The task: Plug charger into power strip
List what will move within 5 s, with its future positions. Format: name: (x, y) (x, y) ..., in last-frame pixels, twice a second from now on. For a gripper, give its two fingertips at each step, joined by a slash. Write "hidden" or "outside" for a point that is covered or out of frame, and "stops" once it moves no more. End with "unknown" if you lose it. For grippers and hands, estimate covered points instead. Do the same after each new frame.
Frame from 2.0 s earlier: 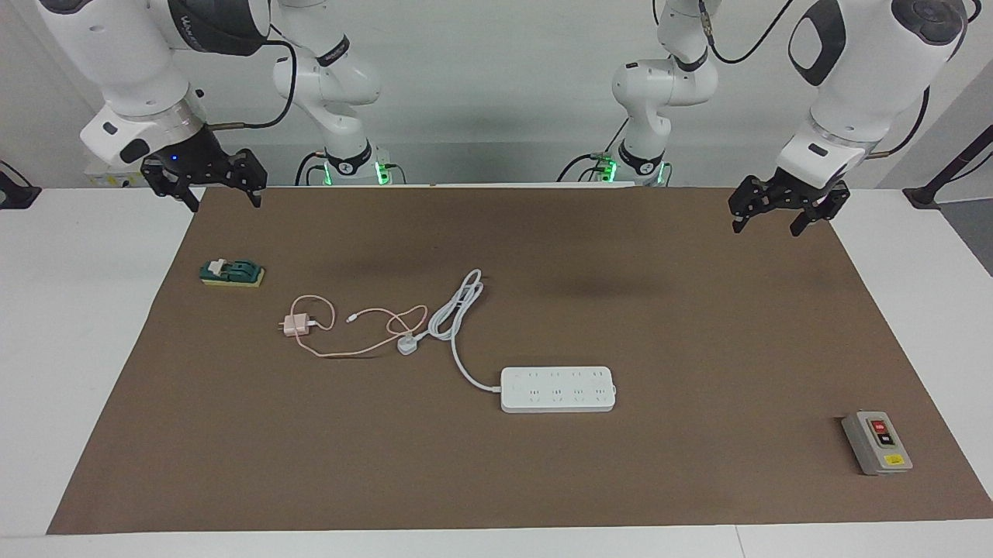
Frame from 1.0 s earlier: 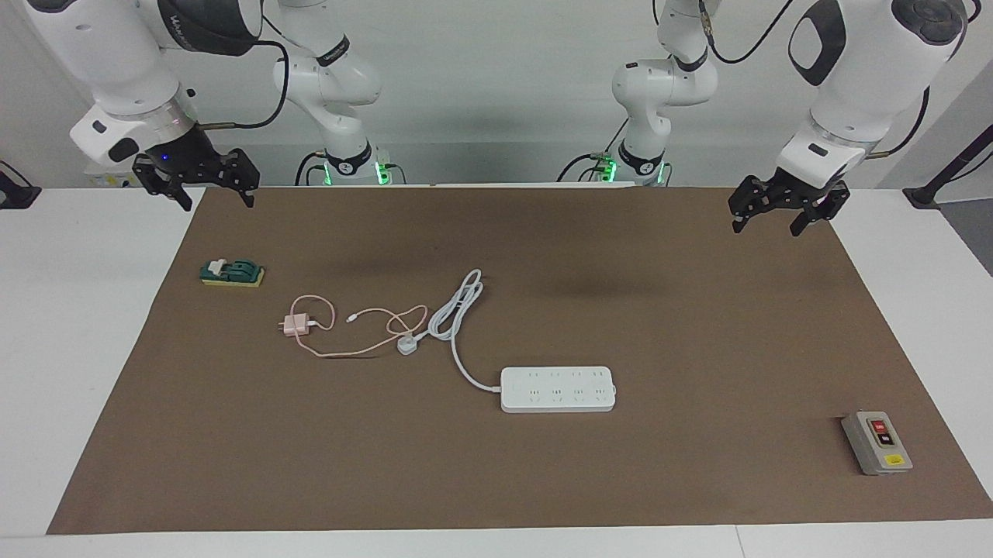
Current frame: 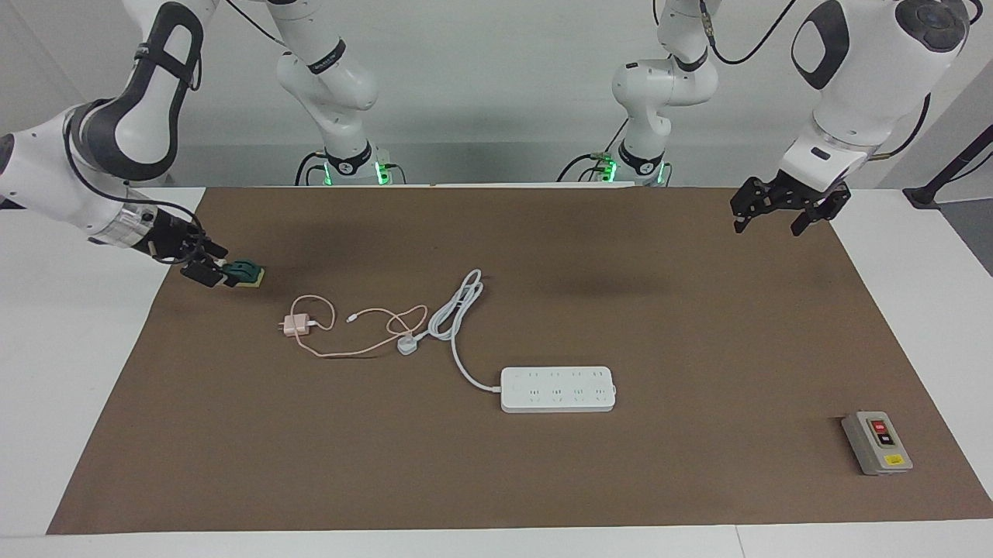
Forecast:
pink charger with cable: (296, 324) (296, 324) (296, 324) (296, 324) (296, 324) (296, 325) (296, 325) (296, 321) (295, 305) (287, 296) (280, 288)
robot's right gripper: (224, 255)/(236, 281) (253, 274)/(259, 307) (263, 289)/(267, 323) (275, 303)/(276, 337) (288, 311)/(289, 346) (293, 317)/(293, 343) (294, 322)/(294, 339) (296, 319)/(299, 336) (285, 303)/(293, 319) (270, 290)/(281, 306) (262, 286)/(273, 302)

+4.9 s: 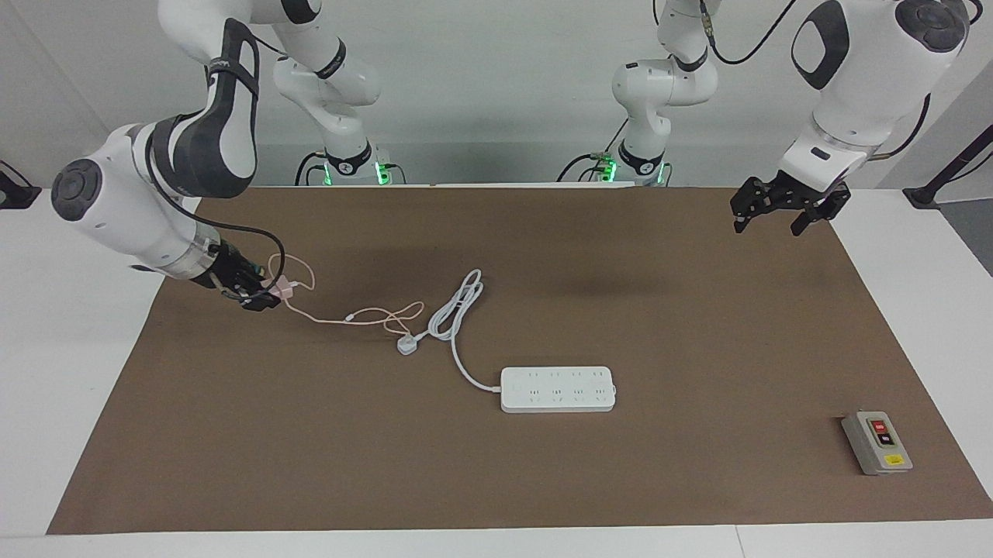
pink charger with cable: (281, 288) (278, 288) (280, 309) (276, 316) (266, 290) (302, 248) (339, 192) (346, 163) (365, 172) (349, 175) (305, 170)
robot's left gripper: (741, 226)/(794, 228) (740, 226)/(793, 228) (730, 226)/(783, 229) (719, 224)/(769, 230) (723, 223)/(772, 230) (712, 218)/(756, 229) (697, 209)/(737, 224) (669, 193)/(692, 215) (646, 172)/(646, 199) (604, 176)/(598, 210) (538, 184)/(531, 222)
robot's right gripper: (263, 286)/(274, 302) (264, 288)/(272, 305) (270, 313)/(275, 331) (269, 312)/(273, 330) (265, 270)/(269, 291) (298, 235)/(300, 259) (332, 179)/(334, 203) (355, 146)/(355, 168) (357, 168)/(358, 188) (323, 188)/(335, 201) (281, 184)/(307, 195)

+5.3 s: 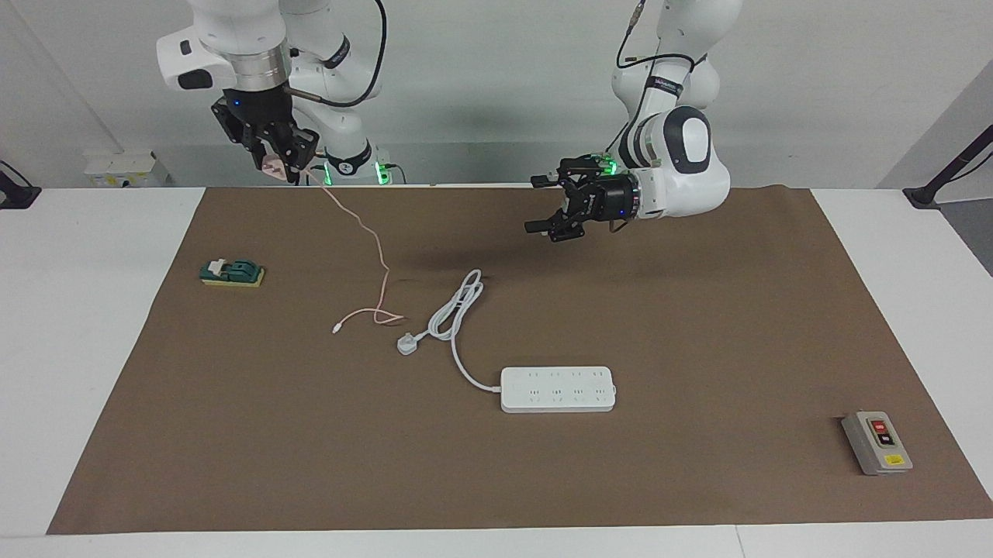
pink charger with cable: (279, 167) (253, 151) (227, 135) (279, 153) (330, 170) (371, 198) (407, 230) (443, 256) (449, 257) stops
robot's left gripper: (535, 183)/(529, 226) (538, 187)/(534, 233) (539, 191)/(536, 236) (541, 200)/(543, 247) (534, 201)/(537, 248) (515, 195)/(516, 240) (477, 217)/(479, 252) (470, 242)/(471, 267) (470, 248)/(471, 273) (470, 260)/(472, 283) (461, 259)/(465, 279)
robot's right gripper: (255, 156)/(283, 168) (183, 120)/(221, 133) (219, 139)/(252, 147) (284, 154)/(303, 165) (328, 163)/(336, 180) (367, 197)/(368, 218) (417, 239)/(417, 260) (436, 248)/(436, 270) (443, 250)/(443, 272) stops

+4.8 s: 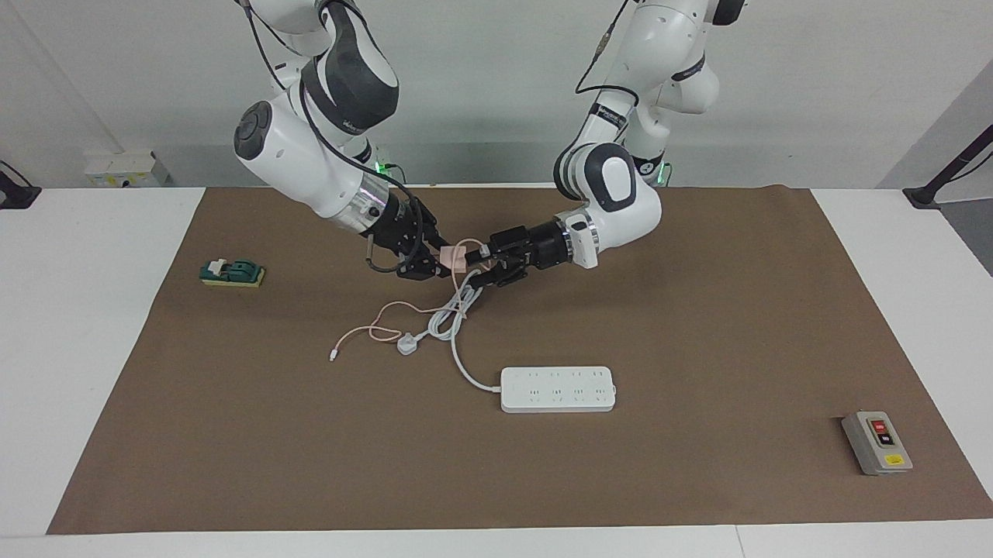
pink charger with cable: (453, 257) (453, 260) (453, 260) (452, 260) (452, 260) (453, 261) (498, 286) (554, 307) (602, 324) (610, 333) (615, 356)
robot's left gripper: (465, 264)/(468, 283) (456, 252)/(460, 272) (456, 252)/(460, 272) (455, 254)/(459, 269) (455, 256)/(457, 266) (456, 256)/(459, 267) (505, 281)/(512, 293) (574, 307)/(586, 320) (612, 318)/(622, 331) (613, 328)/(618, 341) (618, 355)/(623, 368)
robot's right gripper: (446, 250)/(446, 272) (447, 250)/(446, 272) (447, 250)/(446, 272) (446, 251)/(446, 273) (446, 253)/(445, 275) (445, 246)/(445, 278) (443, 237)/(442, 281) (442, 234)/(441, 278) (412, 244)/(412, 286) (365, 251)/(373, 286) (299, 258)/(321, 285)

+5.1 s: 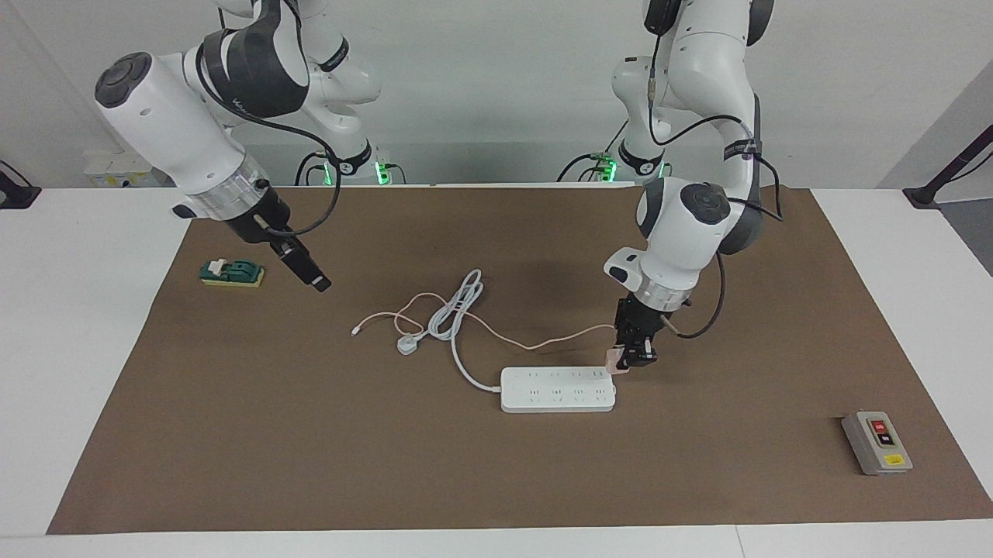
robot's left gripper: (619, 358)/(623, 371) (615, 360)/(620, 372) (608, 359)/(613, 372) (606, 359)/(611, 372) (604, 359)/(609, 372) stops
robot's right gripper: (288, 259)/(313, 284) (244, 259)/(285, 273) (219, 254)/(271, 258) (205, 226)/(263, 222) (207, 215)/(264, 210) (205, 213)/(262, 212) stops

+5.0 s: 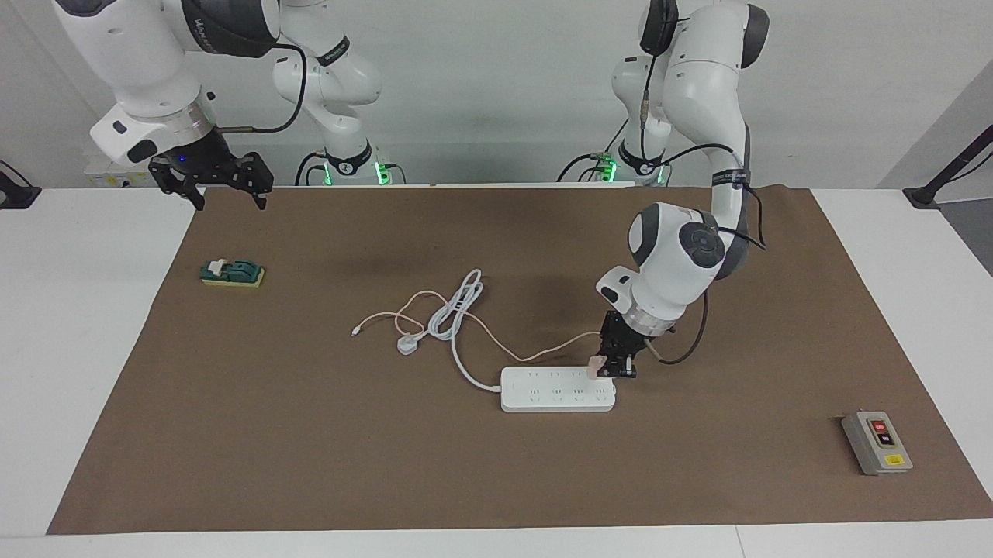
robot's left gripper: (600, 361)/(603, 375) (600, 361)/(602, 375) (594, 349)/(599, 384) (593, 335)/(605, 378) (599, 273)/(625, 315) (656, 194)/(695, 232) (719, 178)/(774, 193) (731, 181)/(786, 186) stops

